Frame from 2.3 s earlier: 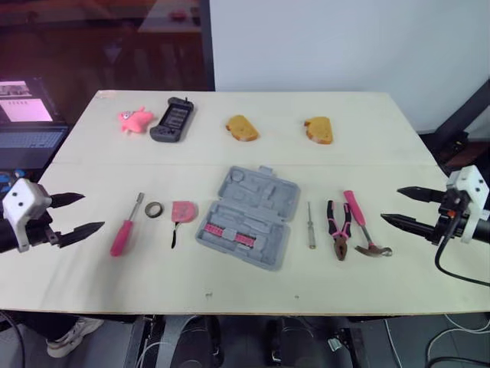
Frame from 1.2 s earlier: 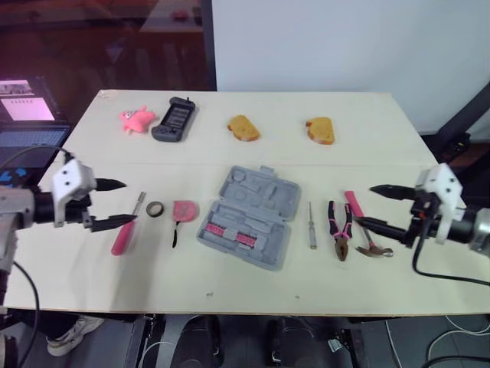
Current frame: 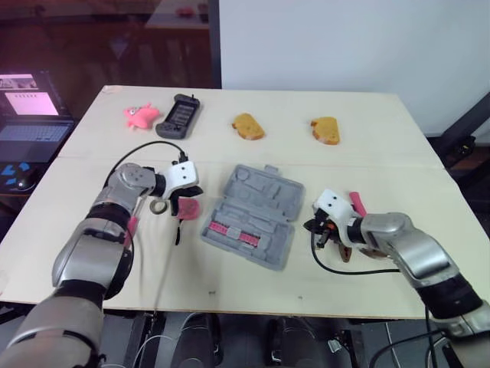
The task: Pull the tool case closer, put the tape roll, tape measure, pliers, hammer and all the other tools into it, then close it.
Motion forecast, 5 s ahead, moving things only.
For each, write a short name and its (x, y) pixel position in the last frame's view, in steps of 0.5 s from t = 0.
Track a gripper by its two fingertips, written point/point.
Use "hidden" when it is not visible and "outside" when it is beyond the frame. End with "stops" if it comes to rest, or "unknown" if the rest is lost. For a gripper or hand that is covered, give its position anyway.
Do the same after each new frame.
grey tool case: (250, 219) (250, 219) (253, 218) (256, 218) (255, 218) (254, 222) (256, 235) (258, 244) stops
left gripper: (204, 191)/(202, 193) (213, 194)/(211, 196) (220, 195)/(219, 198) (226, 196)/(225, 199) (228, 198)/(227, 200) (225, 205)/(224, 207) (224, 219)/(223, 222) (222, 233)/(221, 235) (222, 232)/(221, 234) stops
right gripper: (305, 223)/(303, 225) (299, 224)/(297, 225) (294, 222)/(293, 223) (291, 220)/(290, 222) (290, 220)/(289, 222) (290, 221)/(289, 222) (292, 232)/(292, 234) (292, 238)/(292, 240) stops

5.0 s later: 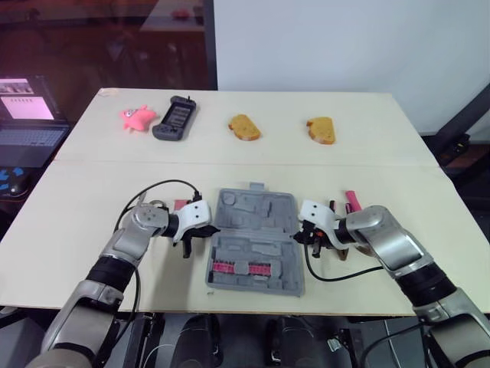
grey tool case: (256, 242) (256, 247) (255, 261) (254, 273) (255, 275) stops
left gripper: (220, 229)/(220, 232) (219, 236)/(219, 238) (217, 250)/(217, 252) (211, 261)/(211, 263) (202, 261)/(201, 263) (192, 261)/(191, 264) (140, 250)/(149, 259) (59, 233)/(85, 250) (44, 226)/(74, 246) (73, 233)/(105, 251) (113, 219)/(138, 238)
right gripper: (291, 236)/(290, 238) (290, 240)/(290, 242) (291, 252)/(290, 254) (294, 262)/(293, 264) (300, 260)/(300, 261) (307, 257)/(307, 259) (340, 244)/(335, 252) (390, 225)/(377, 243) (380, 204)/(370, 228) (332, 188)/(333, 223) (302, 187)/(308, 228)

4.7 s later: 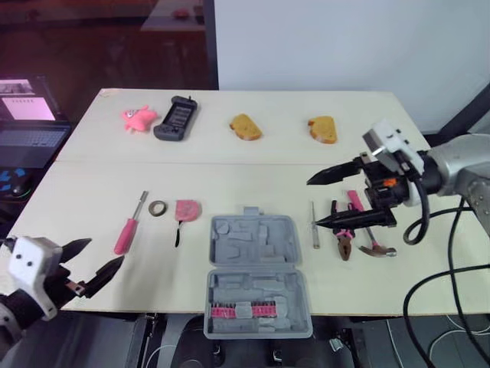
black tape roll: (155, 209) (155, 209) (155, 209) (156, 208) (159, 201) (174, 184) (192, 199) (209, 214) (223, 226) (221, 228) (227, 226)
left gripper: (92, 239)/(125, 255) (126, 205)/(147, 227) (148, 202)/(157, 217) (160, 205)/(161, 217) (163, 202)/(163, 207) (177, 186)/(177, 191) (194, 201)/(195, 206) (212, 216)/(213, 221) (228, 222)/(229, 231) (237, 196)/(237, 218) (225, 215)/(227, 224)
right gripper: (306, 183)/(314, 223) (299, 190)/(305, 231) (302, 190)/(301, 231) (306, 189)/(302, 230) (307, 189)/(303, 229) (306, 192)/(302, 232) (307, 195)/(302, 235) (308, 198)/(302, 238) stops

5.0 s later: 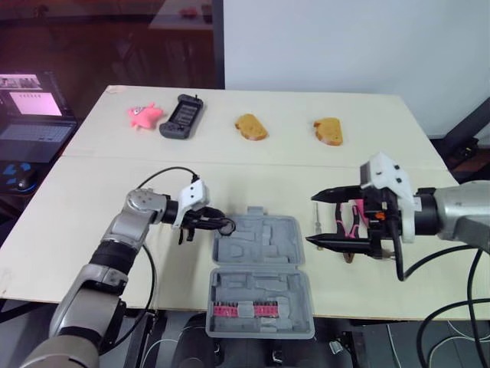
left gripper: (225, 215)/(227, 224) (233, 220)/(233, 230) (219, 213)/(221, 226) (140, 198)/(153, 223) (62, 240)/(85, 259) (116, 219)/(132, 245) (171, 197)/(178, 231) (198, 196)/(202, 232) (170, 209)/(192, 228) (158, 223)/(189, 229) (173, 224)/(196, 227)
right gripper: (310, 199)/(305, 238) (311, 197)/(305, 238) (322, 198)/(315, 236) (371, 205)/(356, 231) (421, 218)/(399, 239) (384, 212)/(366, 241) (346, 206)/(333, 243) (340, 211)/(326, 252) (314, 200)/(307, 241) (294, 194)/(290, 232) (293, 193)/(286, 228)

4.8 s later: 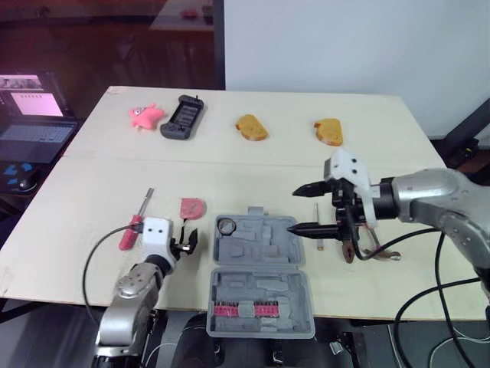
pink tape measure: (191, 209) (191, 209) (191, 209) (183, 235) (175, 259) (167, 274) (165, 280) (165, 280) (165, 280) (165, 280) (159, 267)
left gripper: (168, 225)/(197, 228) (181, 223)/(195, 225) (184, 220)/(194, 222) (174, 249)/(181, 250) (165, 275)/(171, 277) (161, 291)/(173, 295) (141, 278)/(160, 300) (149, 263)/(156, 301) (171, 261)/(169, 299) (169, 263)/(170, 299) (163, 252)/(165, 281)
right gripper: (292, 194)/(286, 229) (295, 192)/(287, 227) (296, 192)/(289, 227) (293, 196)/(286, 230) (290, 199)/(283, 233) (287, 200)/(281, 234) (285, 201)/(279, 236) (285, 203)/(281, 238) (291, 199)/(284, 234) stops

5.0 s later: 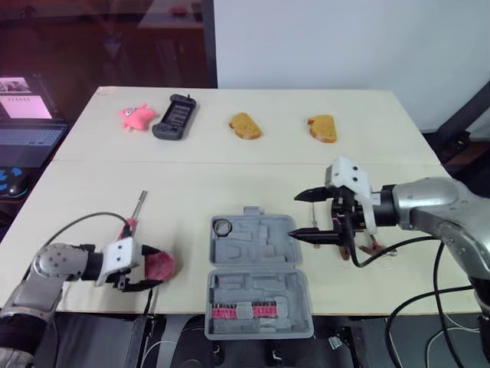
pink tape measure: (159, 267) (188, 235) (216, 240) (225, 239) (250, 238) (291, 251) (329, 273) (331, 276) stops
left gripper: (163, 252)/(165, 281) (193, 219)/(191, 252) (222, 222)/(219, 259) (231, 222)/(228, 258) (225, 218)/(221, 259) (213, 226)/(211, 270) (201, 241)/(202, 288) (203, 241)/(204, 291) (211, 237)/(210, 285) (216, 236)/(216, 285) (216, 237)/(216, 285)
right gripper: (294, 199)/(287, 234) (289, 219)/(281, 244) (259, 232)/(256, 237) (228, 235)/(224, 237) (254, 235)/(250, 237) (294, 249)/(290, 250) (329, 270)/(326, 271) (334, 273)/(330, 271) (355, 251)/(347, 270) (350, 248)/(346, 286) (337, 258)/(337, 296)

